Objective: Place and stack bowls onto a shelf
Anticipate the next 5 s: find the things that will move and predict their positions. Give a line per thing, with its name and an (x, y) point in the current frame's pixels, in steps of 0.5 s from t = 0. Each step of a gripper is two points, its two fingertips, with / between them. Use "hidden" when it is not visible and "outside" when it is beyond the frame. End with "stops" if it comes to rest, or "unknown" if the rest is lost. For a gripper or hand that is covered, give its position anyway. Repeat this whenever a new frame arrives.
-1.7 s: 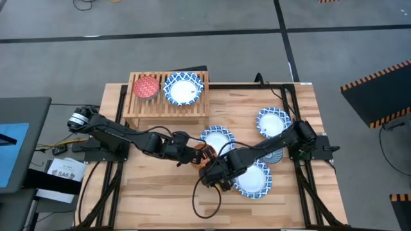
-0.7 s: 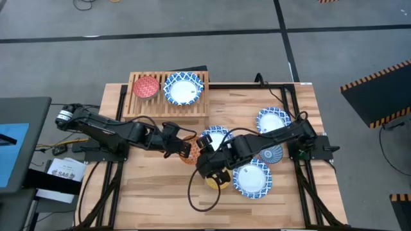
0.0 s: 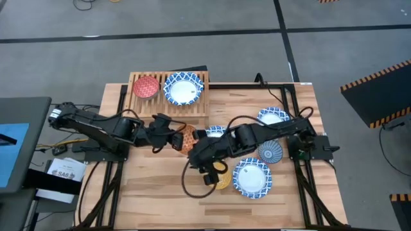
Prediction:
orange patterned bowl: (186, 140) (180, 135) (154, 97) (146, 84) (146, 80) (146, 81) (147, 86) stops
robot's left gripper: (183, 133)/(183, 133) (177, 128)/(177, 129) (145, 88)/(145, 88) (133, 84)/(133, 84) (136, 80)/(136, 80) (136, 88)/(136, 88) (138, 89)/(138, 89) (137, 90)/(138, 89) (136, 89)/(140, 87) (134, 85)/(138, 84) (133, 76)/(133, 76)
robot's right gripper: (191, 168)/(188, 159) (206, 154)/(204, 144) (216, 142)/(216, 133) (216, 142)/(215, 133) (216, 142)/(215, 133) (214, 142)/(213, 133) (213, 141)/(213, 133) (212, 141)/(212, 132) (211, 142)/(211, 133) (211, 142)/(211, 133) (209, 138)/(209, 129)

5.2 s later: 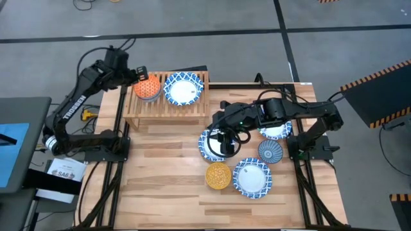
blue-rimmed white dish: (216, 143) (216, 143) (216, 143) (216, 143) (216, 143) (216, 143) (216, 143) (219, 144) (223, 145) (220, 147) (203, 122)
robot's left gripper: (140, 77)/(140, 77) (145, 74)/(145, 74) (147, 72)/(147, 72) (146, 68)/(146, 68) (163, 84)/(163, 84) (182, 113)/(182, 113) (184, 115)/(184, 115) (184, 114)/(184, 114) (184, 114)/(184, 114) (183, 111)/(183, 111) (182, 107)/(182, 107)
robot's right gripper: (208, 137)/(208, 128) (208, 136)/(208, 128) (208, 136)/(208, 128) (208, 137)/(209, 128) (232, 146)/(233, 138) (240, 147)/(244, 144) (231, 140)/(235, 138) (228, 142)/(232, 140) (231, 137)/(231, 137) (244, 148)/(244, 147) (217, 108)/(217, 108)

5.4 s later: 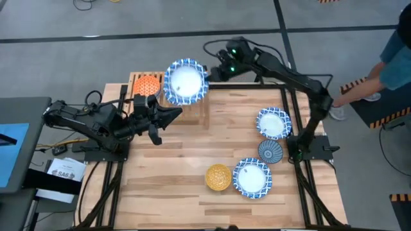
robot's left gripper: (182, 109)/(182, 109) (182, 109)/(182, 109) (182, 109)/(182, 109) (182, 109)/(182, 109) (182, 109)/(182, 109) (181, 106)/(181, 106) (180, 105)/(180, 105) (181, 105)/(181, 105) (184, 113)/(184, 113) (188, 118)/(188, 118) (190, 118)/(190, 118)
robot's right gripper: (205, 80)/(205, 80) (201, 79)/(202, 80) (199, 79)/(201, 79) (199, 75)/(205, 76) (214, 79)/(219, 77) (216, 85)/(217, 85) (202, 83)/(202, 83) (209, 83)/(209, 83) (235, 109)/(236, 108) (242, 115)/(242, 114) (240, 113)/(241, 113)

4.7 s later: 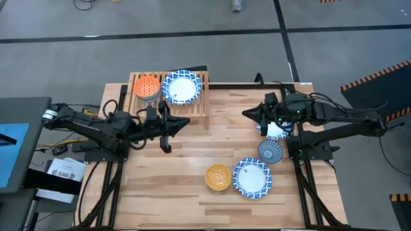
blue striped bowl: (270, 151) (270, 151) (270, 151) (270, 150) (268, 147) hidden (220, 137) (213, 140) (208, 145) (205, 149) (204, 151)
blue-rimmed white dish: (274, 123) (274, 123) (274, 123) (273, 120) (271, 112) (269, 107) stops
robot's left gripper: (190, 119)/(190, 119) (189, 119)/(189, 119) (180, 116)/(180, 116) (181, 112)/(181, 112) (181, 111)/(181, 111) (178, 108)/(178, 108) (188, 134)/(190, 137) (197, 136)/(201, 138) (194, 142)/(200, 144) (195, 151)/(201, 152) (192, 152)/(199, 153)
robot's right gripper: (242, 113)/(242, 113) (238, 114)/(239, 114) (256, 153)/(260, 148) (256, 155)/(263, 152) (258, 152)/(261, 151) (248, 148)/(248, 147) (227, 152)/(227, 151) (217, 154)/(217, 153) (216, 157)/(215, 156) (214, 161)/(213, 160) (214, 163)/(213, 162)

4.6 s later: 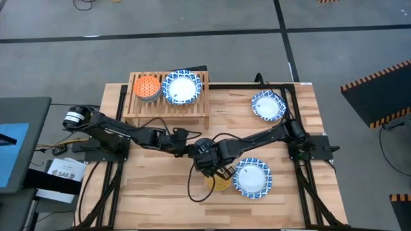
blue striped bowl: (205, 150) (204, 151) (203, 152) (200, 152) (198, 152) (188, 144) (166, 106) (147, 84) (146, 80) stops
robot's left gripper: (193, 151)/(200, 153) (192, 152)/(199, 153) (196, 152)/(197, 152) (197, 153)/(197, 153) (192, 149)/(192, 149) (186, 145)/(186, 145) (157, 96)/(157, 96) (136, 82)/(136, 82) stops
robot's right gripper: (214, 161)/(213, 161) (214, 163)/(213, 162) (212, 163)/(211, 162) (213, 164)/(210, 159) (212, 159)/(209, 150) (221, 140)/(221, 130) (224, 134)/(226, 126) (222, 138)/(223, 129) (222, 141)/(223, 132) stops

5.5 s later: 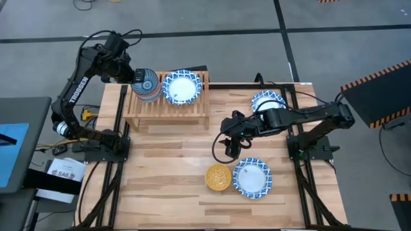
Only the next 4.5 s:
robot's left gripper: (135, 82)/(135, 82) (135, 83)/(136, 83) (134, 81)/(138, 81) (133, 74)/(138, 74) (134, 70)/(134, 70) (136, 72)/(136, 72) (135, 72)/(135, 72) (147, 78)/(147, 78) (160, 80)/(160, 80) (160, 83)/(160, 83)
robot's right gripper: (219, 142)/(221, 134) (219, 142)/(221, 134) (219, 142)/(221, 134) (218, 142)/(220, 133) (217, 142)/(219, 133) (217, 140)/(219, 132) (217, 139)/(219, 130) (213, 132)/(215, 124) (210, 129)/(213, 120) (205, 123)/(208, 115)

